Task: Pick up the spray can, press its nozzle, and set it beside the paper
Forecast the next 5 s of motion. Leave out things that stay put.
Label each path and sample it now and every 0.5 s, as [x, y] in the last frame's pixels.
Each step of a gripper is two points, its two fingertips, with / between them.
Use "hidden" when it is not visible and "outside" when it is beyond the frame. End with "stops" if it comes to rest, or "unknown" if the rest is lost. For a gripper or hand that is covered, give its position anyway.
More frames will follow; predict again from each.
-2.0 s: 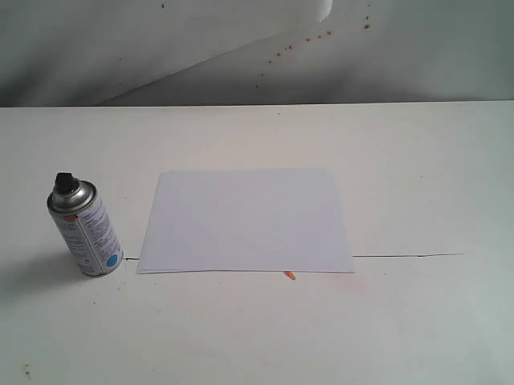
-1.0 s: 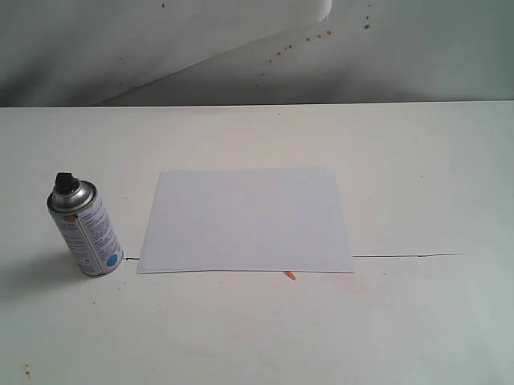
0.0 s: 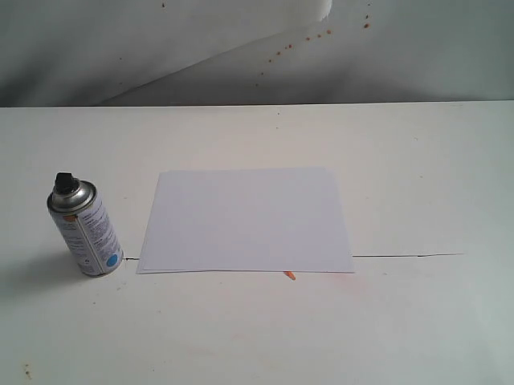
robot's left gripper: outside outside outside outside [24, 226]/[24, 226] [43, 251]/[43, 251] [35, 266]/[45, 267] [1, 257]/[62, 261] [20, 258]/[79, 279] [16, 229]/[74, 252] [49, 221]/[97, 251]

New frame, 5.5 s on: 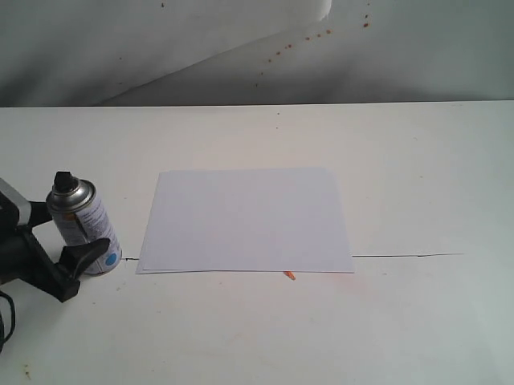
spray can with black nozzle: [84, 225] [84, 225] [84, 225] [84, 225] [84, 225] [83, 222] [82, 220] [85, 221] [71, 183] [96, 128] [144, 131]
robot's left gripper: [62, 209]/[103, 244] [75, 210]/[113, 248] [76, 207]/[114, 244] [76, 207]/[114, 244] [69, 198]/[111, 233] [71, 184]/[112, 218] [83, 200]/[118, 228] [87, 203]/[117, 225] [70, 183]/[103, 196] [93, 110]/[127, 137] [156, 122]/[180, 160]

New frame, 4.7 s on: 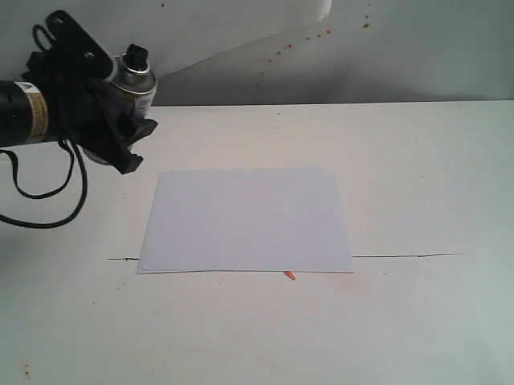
spray can with black nozzle: [120, 108] [152, 149] [155, 155] [150, 156] [143, 158] [136, 158] [132, 182] [150, 180] [173, 180] [181, 184] [179, 188]
robot's left gripper: [120, 91]/[152, 126] [159, 136]/[180, 174] [159, 138]/[181, 175] [158, 139]/[181, 175] [156, 137]/[186, 166] [126, 150]/[154, 181] [134, 155]/[158, 190] [153, 159]/[159, 199] [183, 168]/[187, 204] [187, 180]/[190, 216] [188, 181]/[192, 216]

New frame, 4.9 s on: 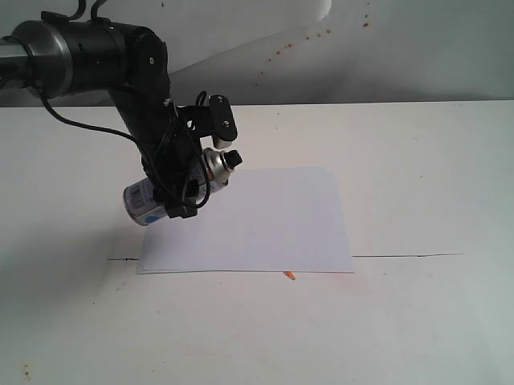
robot's left gripper: [187, 181]/[192, 216] [188, 181]/[193, 216] [188, 180]/[192, 215] [188, 179]/[192, 214] [187, 181]/[191, 216] [193, 182]/[195, 218] [185, 186]/[186, 222] [188, 177]/[189, 213] [188, 181]/[190, 217] [188, 171]/[190, 207] [188, 169]/[192, 205]
robot's right gripper: outside outside outside outside [412, 203]/[412, 203] [400, 152]/[400, 152] [367, 104]/[367, 104] [293, 135]/[293, 135] [262, 146]/[262, 146] [255, 149]/[255, 149] [253, 150]/[253, 150]

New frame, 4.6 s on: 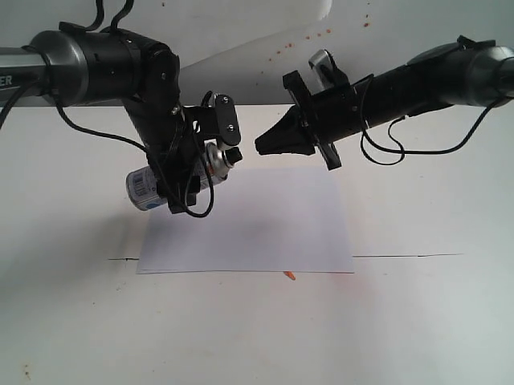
spray can with black nozzle: [181, 177] [181, 178] [181, 179] [183, 180] [187, 180] [190, 181] [207, 174] [225, 165] [241, 155] [245, 144] [247, 136]
robot's left gripper: [188, 169]/[191, 205] [189, 169]/[192, 205] [189, 171]/[193, 207] [188, 171]/[192, 207] [188, 171]/[191, 207] [196, 173]/[201, 209] [214, 177]/[223, 211] [235, 154]/[252, 185] [248, 150]/[269, 178] [251, 142]/[273, 170] [252, 136]/[274, 163]
robot's right gripper: [254, 147]/[254, 147] [248, 152]/[248, 152] [233, 158]/[233, 158] [232, 161]/[232, 161] [232, 160]/[232, 160] [270, 151]/[270, 151] [420, 117]/[420, 117] outside outside outside outside

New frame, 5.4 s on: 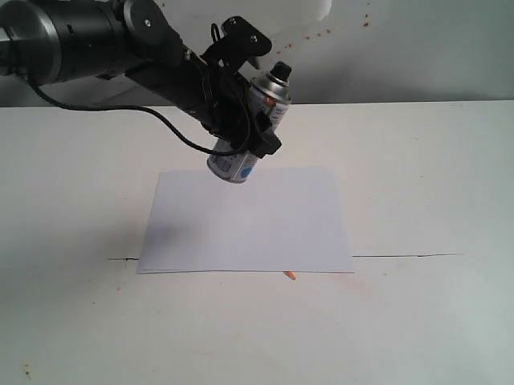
spray can with black nozzle: [250, 126] [168, 71] [42, 75] [0, 83] [0, 81] [0, 83] [26, 111] [77, 133] [105, 144] [116, 148] [118, 151]
robot's left gripper: [255, 121]/[280, 147] [166, 68]/[201, 82] [33, 62]/[82, 75] outside/[17, 65] outside outside [15, 118]/[63, 120] [66, 122]/[107, 129] [99, 135]/[135, 142] [111, 142]/[145, 149] [112, 141]/[146, 149]

